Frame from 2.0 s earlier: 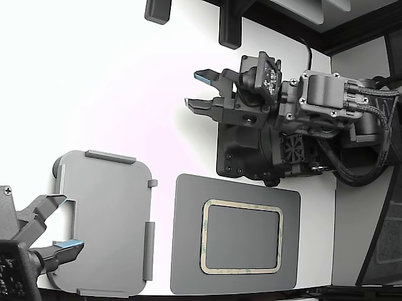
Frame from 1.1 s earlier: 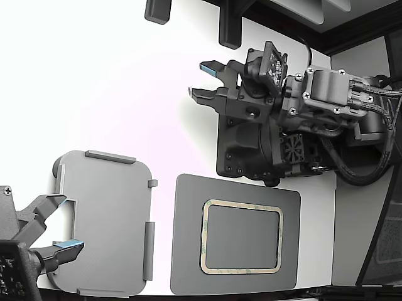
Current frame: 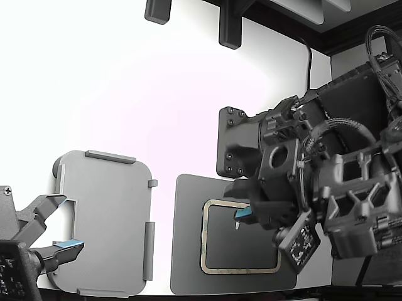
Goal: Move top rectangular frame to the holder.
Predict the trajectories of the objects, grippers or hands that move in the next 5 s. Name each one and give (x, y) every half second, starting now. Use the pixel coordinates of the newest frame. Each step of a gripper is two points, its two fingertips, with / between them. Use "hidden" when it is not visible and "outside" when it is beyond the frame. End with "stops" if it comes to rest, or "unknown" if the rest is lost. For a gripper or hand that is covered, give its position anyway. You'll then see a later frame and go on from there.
tan rectangular frame: (242, 237) (242, 237) (242, 237) (242, 237) (242, 237) (242, 237) (244, 238) (249, 254) (245, 269) (201, 269) (158, 246)
right gripper: (224, 194)/(236, 219) (211, 230)/(225, 241) (204, 253)/(220, 255) (202, 248)/(217, 251) (199, 245)/(214, 247) (200, 243)/(211, 245) (203, 242)/(209, 243) (208, 246)/(213, 247) (207, 243)/(211, 246) (182, 215)/(185, 219) (158, 180)/(159, 185)

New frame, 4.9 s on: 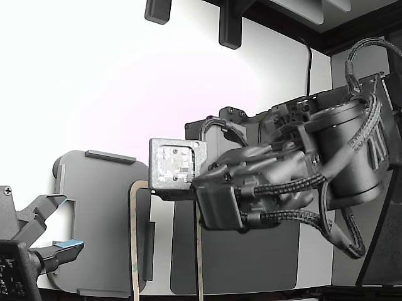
tan rectangular frame: (166, 250) (128, 231) (116, 229) (107, 227) (108, 226) (110, 224) (109, 223) (107, 223) (104, 224) stops
right gripper: (165, 184)/(166, 189) (130, 163)/(130, 168) (120, 161)/(119, 166) (111, 159)/(111, 164) (112, 158)/(111, 163) (113, 157)/(112, 162) (112, 157)/(111, 162) (111, 157)/(111, 162) (110, 154)/(108, 171) (139, 98)/(128, 125) (166, 86)/(156, 113)

